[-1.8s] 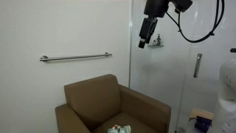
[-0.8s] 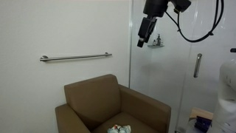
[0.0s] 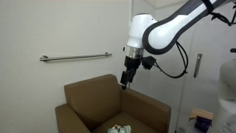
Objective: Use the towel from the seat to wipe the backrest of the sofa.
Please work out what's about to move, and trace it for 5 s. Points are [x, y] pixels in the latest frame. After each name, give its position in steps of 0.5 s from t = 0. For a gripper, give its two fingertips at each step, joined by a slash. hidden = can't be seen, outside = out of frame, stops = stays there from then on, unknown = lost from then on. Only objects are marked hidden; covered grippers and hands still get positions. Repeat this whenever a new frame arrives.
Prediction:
gripper: [130, 82]/[124, 88] [129, 79]/[122, 85] [128, 89]/[121, 96] [130, 109]/[124, 117] [131, 116]/[125, 123] [127, 118]/[119, 124] [118, 125]/[110, 131] [117, 127]/outside [117, 125]/[110, 132] [117, 126]/[110, 132] [115, 128]/[110, 132]

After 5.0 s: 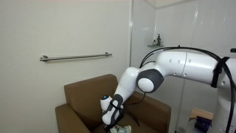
white patterned towel: [119, 131] [120, 132] [120, 132] [119, 131] [111, 128] [107, 125] [102, 118] [99, 96] [102, 89] [104, 81] [106, 78]
gripper: [115, 128]/[110, 132] [113, 131]/[112, 132] [113, 131]/[112, 132] [112, 131]/[112, 132] [104, 120]/[103, 121] [103, 116]/[102, 117] [97, 106]/[96, 107] [95, 82]/[95, 83] [102, 63]/[102, 64] [101, 60]/[101, 60] [104, 62]/[103, 63]

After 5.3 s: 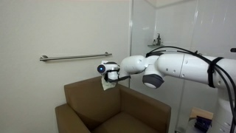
white patterned towel: [108, 81] [111, 84] [108, 89] [94, 109] [87, 119] [83, 112] [88, 100] [102, 92] [101, 95] [101, 97] [96, 101]
gripper: [107, 70]/[107, 71] [114, 74]/[114, 74] [112, 79]/[111, 80] [100, 96]/[99, 97] [82, 106]/[81, 107] [75, 90]/[74, 91] [89, 77]/[88, 78] [103, 71]/[102, 72] [111, 72]/[110, 72] [103, 78]/[103, 79] [85, 84]/[85, 84]

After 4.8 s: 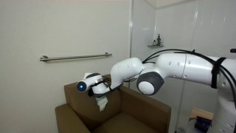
white patterned towel: [100, 99] [89, 104] [78, 109] [82, 106] [88, 102] [96, 99] [105, 96] [112, 94] [93, 101] [77, 107] [74, 108]
gripper: [94, 80]/[93, 81] [72, 92]/[71, 92] [65, 94]/[64, 94] [81, 87]/[80, 87] [87, 83]/[86, 83] [107, 74]/[106, 74] [116, 73]/[115, 74] [107, 78]/[107, 78] [95, 80]/[94, 80] [67, 91]/[65, 92] [63, 93]/[62, 93]

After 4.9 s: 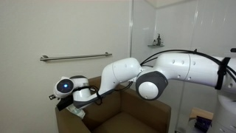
white patterned towel: [73, 108] [78, 107] [85, 103] [95, 97] [112, 90] [119, 87] [109, 92] [91, 102] [88, 105] [85, 108] [83, 110]
gripper: [60, 94]/[59, 94] [78, 89]/[77, 89] [81, 86]/[80, 87] [92, 78]/[92, 79] [114, 72]/[113, 73] [114, 72]/[113, 72] [100, 78]/[99, 79] [85, 84]/[84, 84] [66, 104]/[65, 105] [75, 100]/[74, 100] [80, 96]/[79, 96]

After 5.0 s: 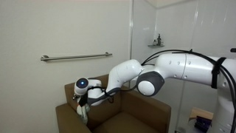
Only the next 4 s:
white patterned towel: [83, 110] [87, 106] [91, 101] [104, 91] [119, 81] [117, 89] [110, 98] [117, 104] [121, 121]
gripper: [80, 96]/[79, 96] [81, 94]/[81, 95] [88, 86]/[87, 87] [104, 69]/[104, 70] [121, 64]/[120, 64] [118, 76]/[118, 76] [111, 83]/[110, 83] [114, 80]/[113, 83] [110, 81]/[105, 88]

